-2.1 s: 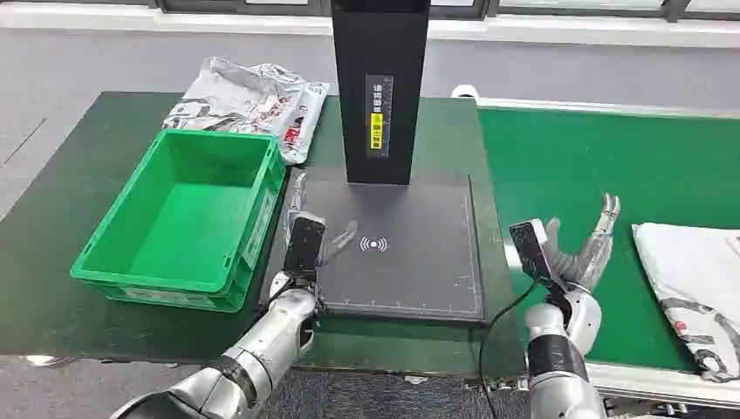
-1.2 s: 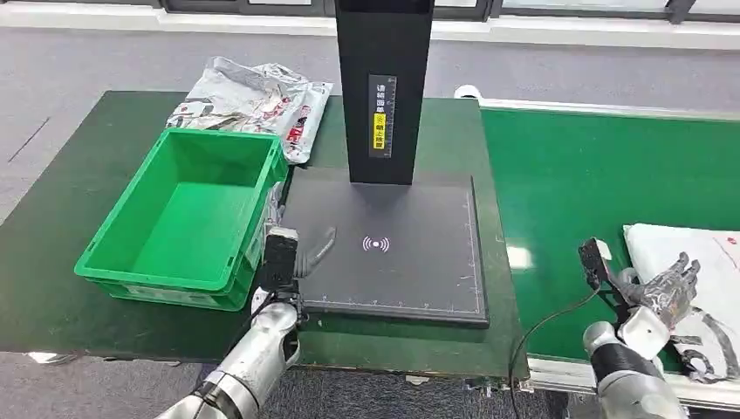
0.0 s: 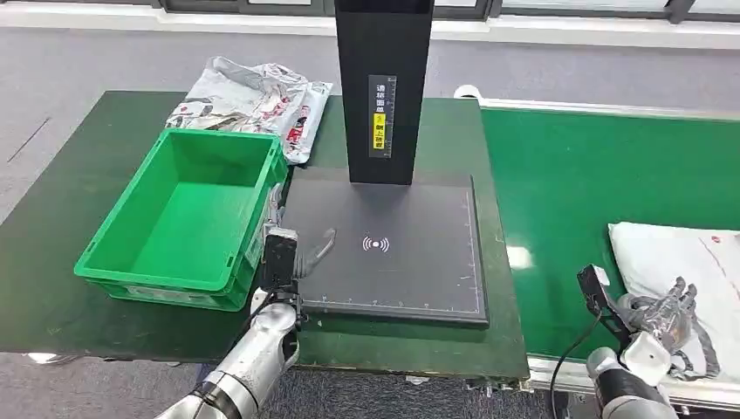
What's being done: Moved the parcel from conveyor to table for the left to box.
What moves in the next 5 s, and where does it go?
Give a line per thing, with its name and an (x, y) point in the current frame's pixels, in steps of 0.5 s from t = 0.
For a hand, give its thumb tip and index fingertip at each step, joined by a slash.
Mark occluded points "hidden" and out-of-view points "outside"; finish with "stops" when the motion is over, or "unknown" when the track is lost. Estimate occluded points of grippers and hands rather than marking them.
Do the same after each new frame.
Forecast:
white plastic parcel with red and black print: (687, 297) (684, 298) (680, 299) (678, 299) (674, 298) (665, 294) (656, 287) (604, 269) (525, 244) (445, 220) (364, 247)
left robot hand: (333, 230)/(279, 185) (331, 230)/(277, 186) (329, 229)/(276, 186) (328, 229)/(275, 186) (327, 228)/(274, 186) (327, 228)/(275, 186) (328, 226)/(276, 182) (331, 219)/(277, 174) (334, 211)/(278, 166) (336, 203)/(280, 157) (345, 203)/(290, 152)
right robot hand: (624, 300)/(681, 279) (624, 313)/(681, 295) (624, 326)/(681, 312) (619, 320)/(674, 315) (611, 308)/(664, 315) (607, 299)/(651, 310) (599, 280)/(638, 286) (552, 260)/(589, 257) (481, 249)/(520, 235) (410, 237)/(450, 213) (346, 272)/(377, 233)

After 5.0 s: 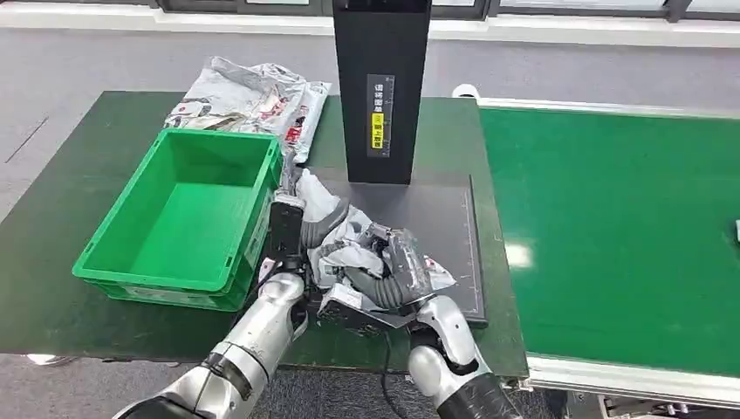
white plastic parcel with red and black print: (364, 247) (365, 251) (395, 288) (425, 324) (430, 331) (385, 269) (258, 147) (127, 154) (143, 192) (168, 200) (167, 203)
white plastic parcel with red print: (738, 231) (735, 235) (733, 240) (731, 245) (728, 252) (725, 257) (723, 263) (721, 271) (719, 278) (715, 282) (712, 285)
left robot hand: (345, 203)/(290, 152) (348, 201)/(295, 150) (368, 243)/(354, 212) (387, 285)/(414, 273) (383, 294)/(400, 279) (333, 251)/(330, 226) (213, 161)/(178, 131) (85, 159)/(51, 128) (155, 171)/(127, 142) (184, 186)/(168, 159) (193, 184)/(166, 150)
right robot hand: (346, 272)/(377, 233) (342, 274)/(372, 233) (420, 263)/(446, 220) (497, 252)/(520, 207) (507, 272)/(533, 216) (518, 277)/(543, 226) (534, 277)/(555, 235) (548, 286)/(570, 248) (554, 294)/(576, 257) (551, 291)/(571, 256) (550, 289)/(570, 253)

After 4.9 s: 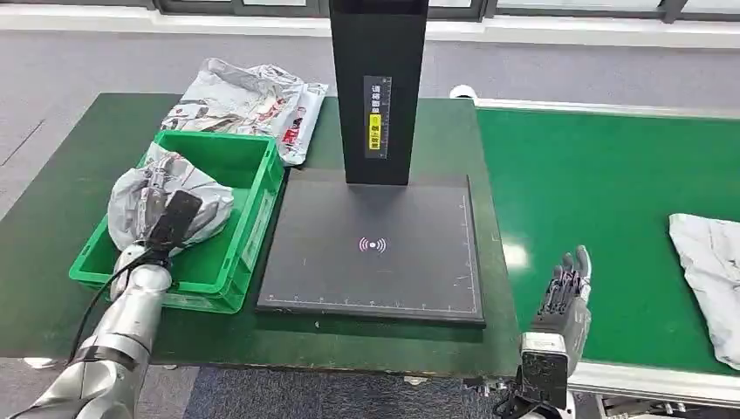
white plastic parcel with red and black print: (168, 200) (165, 214) (163, 225) stops
white plastic parcel with red print: (712, 285) (710, 287) (707, 288) (703, 290) (700, 291) (697, 291) (695, 291) (691, 292) (686, 292) (680, 292) (673, 292)
left robot hand: (185, 189)/(163, 156) (224, 167)/(177, 125) (278, 166)/(219, 112) (376, 237)/(353, 171) (396, 270)/(379, 208) (384, 272)/(364, 212) (373, 274)/(349, 217) (363, 275)/(336, 219) (358, 272)/(332, 217) (359, 272)/(332, 216) (352, 265)/(325, 212)
right robot hand: (550, 291)/(570, 255) (548, 281)/(571, 245) (547, 268)/(573, 236) (552, 248)/(590, 235) (580, 257)/(630, 251) (597, 273)/(650, 264) (613, 289)/(670, 276) (628, 302)/(687, 285) (632, 303)/(688, 284) (632, 303)/(688, 286) (630, 306)/(683, 291)

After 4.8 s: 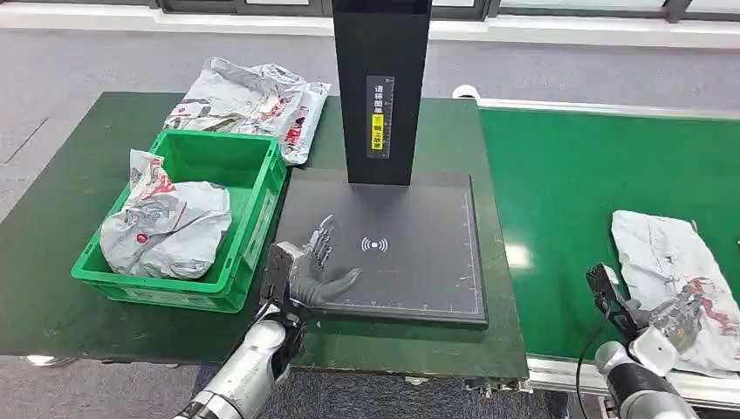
white plastic parcel with red print: (676, 292) (669, 292) (661, 292) (606, 256) (550, 221) (541, 231) (346, 271) (341, 275) (350, 296) stops
white plastic parcel with faded red logo: hidden hidden (734, 244) (733, 248) (732, 253) (730, 258) (727, 266) (725, 271) (723, 275) (720, 280) (717, 285)
left robot hand: (360, 271)/(332, 215) (342, 256)/(316, 207) (324, 241)/(299, 198) (319, 239)/(293, 196) (313, 238)/(286, 195) (312, 237)/(284, 194) (333, 211)/(288, 162) (335, 208)/(289, 161) (351, 234)/(309, 178) (360, 254)/(338, 208) (369, 273)/(367, 237)
right robot hand: (632, 303)/(689, 287) (626, 311)/(674, 298) (619, 318)/(659, 309) (580, 280)/(614, 267) (541, 241)/(569, 226) (531, 231)/(560, 213) (324, 318)/(341, 281) (314, 313)/(333, 270) (409, 243)/(442, 177) (435, 241)/(459, 181) (461, 238)/(477, 185)

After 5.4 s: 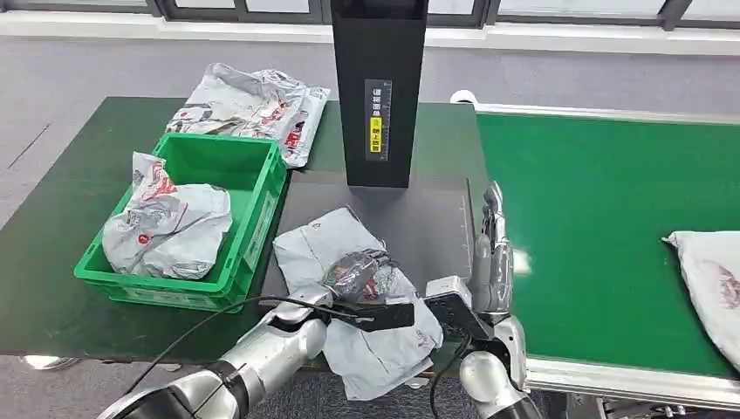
white plastic parcel with red print: (356, 301) (347, 270) (305, 193) (236, 149) (185, 160) (179, 178) (184, 180) (195, 170) (200, 166) (198, 171) (197, 174)
white plastic parcel with faded red logo: (715, 288) (712, 291) (710, 294) (706, 296) (702, 299) (698, 301) (694, 303) (689, 305) (685, 306) (680, 306) (676, 307)
left robot hand: (376, 289)/(391, 260) (349, 258)/(357, 233) (277, 180)/(274, 150) (200, 142)/(186, 115) (146, 156)/(127, 131) (138, 181)/(121, 157) (143, 177)/(107, 151) (157, 153)/(88, 122) (174, 138)/(91, 107) (196, 137)/(126, 110) (263, 167)/(213, 129)
right robot hand: (481, 236)/(491, 189) (491, 248)/(497, 202) (504, 254)/(509, 210) (508, 255)/(513, 211) (510, 257)/(515, 213) (498, 263)/(513, 215) (488, 265)/(514, 219) (482, 266)/(517, 222) (483, 263)/(524, 223) (498, 256)/(535, 220) (515, 247)/(553, 216)

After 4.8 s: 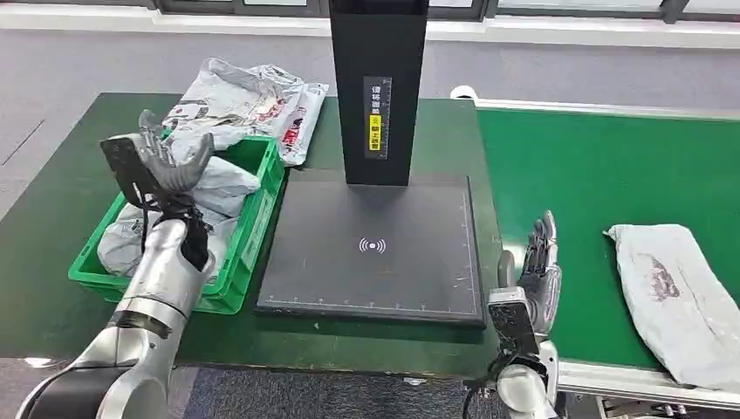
white plastic parcel with faded red logo: (678, 307) (673, 307) (666, 307) (660, 308) (654, 309) (649, 310) (615, 259) (481, 209) (407, 219) (390, 238) (391, 263)
left robot hand: (209, 137)/(148, 112) (343, 213)/(310, 154) (391, 270)/(367, 201) (382, 272)/(357, 208) (374, 274)/(347, 215) (365, 275)/(338, 221) (359, 275)/(330, 221) (342, 247)/(301, 197) (333, 233)/(287, 184) (324, 221)/(272, 177) (318, 212)/(260, 171)
right robot hand: (506, 252)/(541, 219) (528, 238)/(571, 211) (579, 267)/(626, 253) (586, 281)/(628, 269) (593, 294)/(630, 284) (600, 308)/(632, 300) (568, 273)/(595, 255) (445, 238)/(479, 220) (387, 249)/(420, 222) (386, 249)/(410, 208) (421, 244)/(443, 190)

